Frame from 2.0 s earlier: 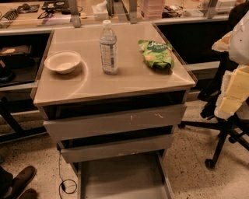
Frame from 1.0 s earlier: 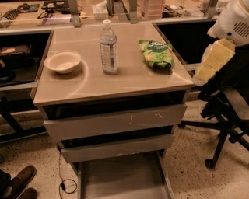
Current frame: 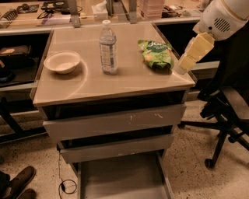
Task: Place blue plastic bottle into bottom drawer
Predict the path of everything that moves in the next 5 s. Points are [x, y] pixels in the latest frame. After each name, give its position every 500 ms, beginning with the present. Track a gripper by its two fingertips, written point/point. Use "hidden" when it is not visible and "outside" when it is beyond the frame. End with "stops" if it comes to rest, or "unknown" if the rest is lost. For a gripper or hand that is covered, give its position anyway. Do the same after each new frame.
robot gripper with yellow fingers: [179, 72]/[180, 63] [159, 71]/[159, 62] [144, 68]/[144, 58] [137, 69]/[138, 58] [126, 70]/[127, 58] [115, 69]/[115, 57] [107, 66]/[108, 54] [104, 64]/[105, 53] [100, 63]/[102, 52] [98, 61]/[101, 53] [99, 59]/[101, 54]

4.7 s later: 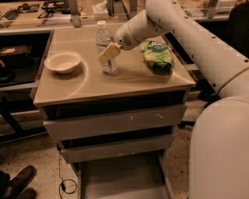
clear plastic bottle with blue label: [107, 50] [106, 50] [106, 50] [106, 50] [111, 48] [117, 49] [120, 59] [125, 72] [129, 95] [131, 114] [131, 122]
robot gripper with yellow fingers: [99, 59]/[101, 54] [99, 58]/[101, 54] [99, 58]/[101, 54] [99, 58]/[101, 54] [103, 57]/[105, 52] [109, 59]/[111, 54] [112, 69]/[114, 64] [115, 82]/[118, 77] [117, 105]/[120, 98] [118, 122]/[122, 116] [118, 129]/[121, 123]

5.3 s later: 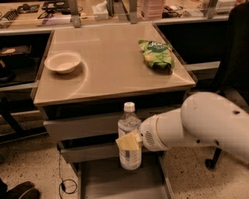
clear plastic bottle with blue label: [130, 138] [131, 152] [131, 155] [133, 163] [132, 166] [131, 171] [128, 178] [127, 180] [123, 182] [124, 180] [123, 179]
robot gripper with yellow fingers: [117, 144]/[121, 138] [119, 156]/[123, 149] [119, 159]/[123, 152] [122, 164]/[125, 159] [122, 167]/[126, 161] [121, 171]/[125, 165] [120, 176]/[124, 171] [119, 178]/[124, 173] [116, 180]/[122, 175] [117, 177]/[123, 174] [117, 177]/[123, 174]

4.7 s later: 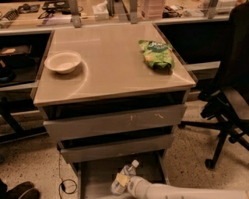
clear plastic bottle with blue label: [124, 179] [123, 180] [122, 181] [120, 183] [119, 184] [118, 184] [118, 184] [119, 184] [118, 182] [118, 181] [119, 180]
robot gripper with yellow fingers: [117, 176]/[123, 173] [116, 177]/[123, 174] [115, 178]/[122, 176] [113, 180]/[121, 177] [113, 180]/[120, 178] [112, 180]/[120, 178] [112, 180]/[120, 179] [113, 180]/[121, 179] [112, 178]/[122, 178] [112, 177]/[122, 178] [113, 176]/[125, 177]

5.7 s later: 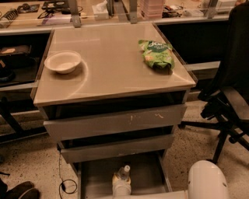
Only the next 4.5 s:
clear plastic bottle with blue label: [122, 178] [123, 177] [123, 175] [122, 172] [122, 172] [121, 172] [120, 174] stops
robot gripper with yellow fingers: [115, 174]/[128, 177] [116, 173]/[129, 175] [116, 171]/[130, 173] [116, 169]/[129, 171] [115, 168]/[129, 170] [115, 169]/[128, 170] [114, 171]/[128, 172] [114, 172]/[127, 173] stops

